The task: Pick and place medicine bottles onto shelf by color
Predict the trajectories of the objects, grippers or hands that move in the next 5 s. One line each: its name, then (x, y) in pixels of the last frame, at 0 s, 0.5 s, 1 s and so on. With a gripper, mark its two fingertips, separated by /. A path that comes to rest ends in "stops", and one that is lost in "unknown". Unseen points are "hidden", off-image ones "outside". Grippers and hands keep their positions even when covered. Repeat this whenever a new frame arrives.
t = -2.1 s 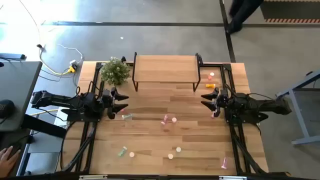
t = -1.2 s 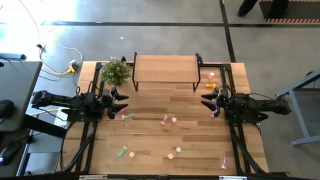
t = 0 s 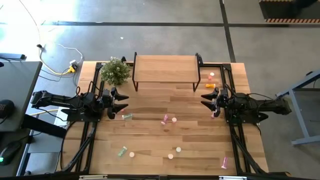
robot's left gripper: (129, 98)/(129, 105) (129, 98)/(129, 104) (128, 94)/(128, 99) (123, 95)/(123, 101) (121, 98)/(123, 105) (118, 103)/(122, 109) (117, 104)/(121, 110) (118, 104)/(122, 110) (120, 105)/(123, 109) (120, 106)/(122, 108) (123, 108)/(125, 111)

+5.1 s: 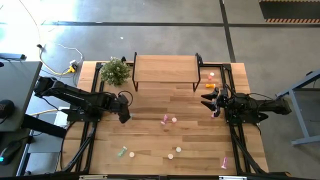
red bottle with white cap: hidden (134, 101) (139, 79) hidden hidden hidden hidden hidden hidden hidden hidden
robot's left gripper: (125, 108)/(126, 111) (135, 100)/(136, 104) (136, 74)/(138, 78) (138, 57)/(140, 60) (142, 60)/(143, 63) (142, 60)/(143, 63) (142, 60)/(143, 63) (141, 60)/(143, 63) (141, 60)/(143, 63) stops

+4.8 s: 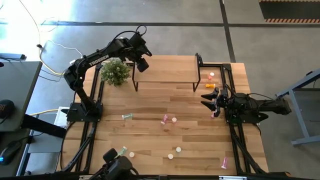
robot's left gripper: (140, 58)/(143, 62) (142, 49)/(145, 54) (138, 50)/(141, 55) (139, 70)/(141, 75) (138, 85)/(139, 90) stops
robot's right gripper: (201, 101)/(201, 96) (201, 99)/(201, 96) (209, 89)/(207, 87) (210, 88)/(209, 85) (194, 104)/(196, 104) (192, 122)/(197, 123) (203, 124)/(209, 125) (211, 116)/(217, 117) (211, 113)/(217, 115) stops

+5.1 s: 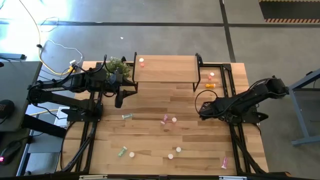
robot's left gripper: (137, 86)/(138, 92) (137, 85)/(138, 92) (137, 85)/(138, 92) (136, 79)/(138, 85) (136, 74)/(138, 79) (135, 74)/(138, 78) (135, 74)/(138, 78) (135, 74)/(138, 79) (135, 75)/(137, 79) stops
robot's right gripper: (212, 113)/(218, 116) (213, 114)/(216, 115) (206, 114)/(209, 115) (193, 100)/(196, 100) (193, 70)/(196, 69) (195, 53)/(198, 51) (192, 61)/(195, 60) (190, 64)/(192, 62) (190, 64)/(192, 62) (189, 65)/(193, 61) (188, 57)/(193, 54)

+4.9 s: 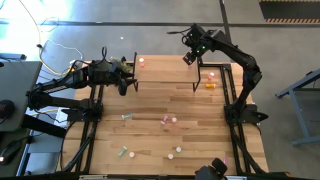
green bottle with white cap: (127, 116) (127, 116) (127, 116) (127, 116) (127, 116) (127, 116) (127, 116) (128, 116) (132, 115) (137, 114) (140, 111)
robot's left gripper: (135, 75)/(137, 80) (129, 88)/(131, 93) (126, 103)/(126, 108) (122, 112)/(122, 118) (124, 114)/(125, 120) (126, 113)/(126, 118) (125, 114)/(126, 119) (125, 115)/(125, 120) (125, 117)/(125, 119) (129, 116)/(129, 119) (140, 112)/(140, 115)
robot's right gripper: (188, 58)/(193, 54) (184, 63)/(189, 59) (179, 77)/(184, 73) (178, 89)/(183, 84) (178, 89)/(182, 83) (177, 89)/(181, 83) (178, 89)/(181, 83) (177, 89)/(181, 83) (177, 89)/(181, 83) (176, 95)/(178, 88) (166, 101)/(167, 94)

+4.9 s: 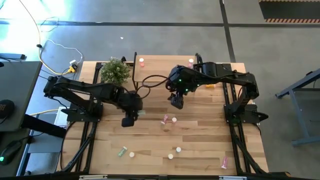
green bottle with white cap: (140, 112) (140, 107) (140, 102) (141, 98) (143, 96) hidden hidden hidden hidden hidden (153, 53)
robot's left gripper: (138, 113)/(138, 116) (139, 108)/(138, 111) (136, 99)/(135, 101) (141, 95)/(140, 97) (145, 92)/(144, 94) (147, 90)/(145, 92) (148, 89)/(146, 91) (149, 88)/(147, 91) (148, 86)/(146, 92) (143, 85)/(142, 93) (132, 80)/(134, 90)
robot's right gripper: (168, 100)/(170, 93) (155, 101)/(157, 95) (149, 94)/(152, 91) (145, 96)/(148, 94) (145, 97)/(148, 95) (145, 97)/(148, 96) (146, 97)/(148, 97) (147, 97)/(149, 97) (148, 97)/(149, 97) (150, 90)/(152, 90) (150, 72)/(151, 70)

